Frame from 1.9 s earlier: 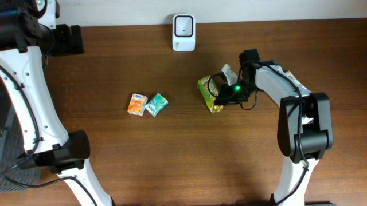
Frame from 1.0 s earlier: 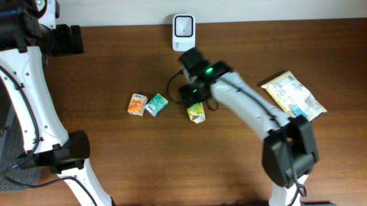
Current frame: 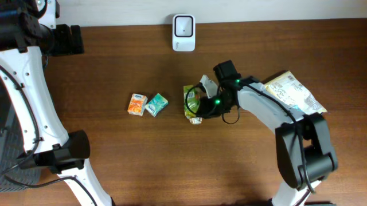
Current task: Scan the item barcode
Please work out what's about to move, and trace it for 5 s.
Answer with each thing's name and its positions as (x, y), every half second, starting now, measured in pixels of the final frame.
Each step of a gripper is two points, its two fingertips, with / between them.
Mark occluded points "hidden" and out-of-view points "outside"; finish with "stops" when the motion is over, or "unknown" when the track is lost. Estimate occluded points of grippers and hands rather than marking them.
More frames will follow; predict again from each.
green snack pouch: (193, 104) (200, 108) (200, 108) (182, 90) (188, 66) (189, 36) (188, 15) (194, 18) (213, 43) (249, 86) (265, 100)
right gripper: (195, 116)/(197, 112) (201, 120)/(211, 113) (203, 122)/(209, 118) (189, 102)/(192, 100) (193, 82)/(195, 79) (191, 48)/(196, 46) (189, 19)/(196, 18) (195, 22)/(202, 21) (214, 49)/(221, 49) (249, 94)/(256, 94) (266, 103)/(273, 103)

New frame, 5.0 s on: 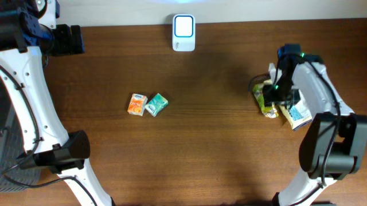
teal tissue pack: (157, 105) (157, 105) (157, 105) (167, 108) (176, 113) (173, 117) (174, 112) (181, 87) (218, 53) hidden hidden
right gripper: (266, 103)/(273, 103) (183, 90)/(189, 83) (152, 98)/(162, 96) (168, 99)/(176, 100) (186, 102)/(192, 104) (176, 117)/(182, 117) (175, 113)/(178, 109) (186, 89)/(188, 86) (221, 58)/(222, 55) (209, 44)/(213, 42) (197, 29)/(203, 29)

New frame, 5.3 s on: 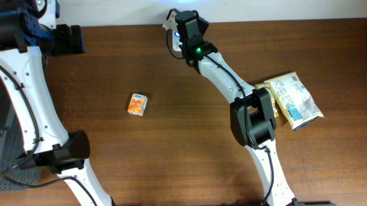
green snack pouch: (265, 100) (265, 100) (265, 100) (277, 97) (283, 95) stops
teal tissue pack: hidden hidden (235, 104) (257, 107) (268, 109) (268, 109) (268, 109) (268, 109) hidden hidden hidden
orange tissue pack: (137, 105) (137, 105) (137, 105) (137, 105) (137, 105) (138, 105) (196, 68) (229, 48) hidden hidden hidden
large pale yellow bag: (294, 100) (294, 100) (294, 100) (302, 95) (306, 93) stops
right gripper: (190, 21)/(197, 21) (189, 23)/(196, 23) (223, 87)/(230, 86) (250, 95)/(266, 95) (205, 98)/(221, 99) (134, 109)/(143, 109) (197, 68)/(199, 65) (231, 49)/(233, 46) (215, 34)/(219, 32) (199, 20)/(205, 17) (214, 48)/(222, 46)

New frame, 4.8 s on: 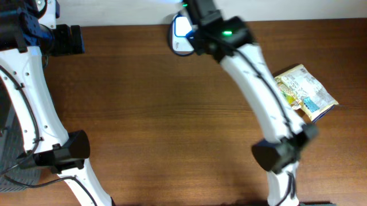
right gripper: (190, 11)/(197, 9) (249, 102)/(259, 102) (299, 72)/(302, 94) (287, 80)/(332, 81) (256, 124)/(289, 121) stops

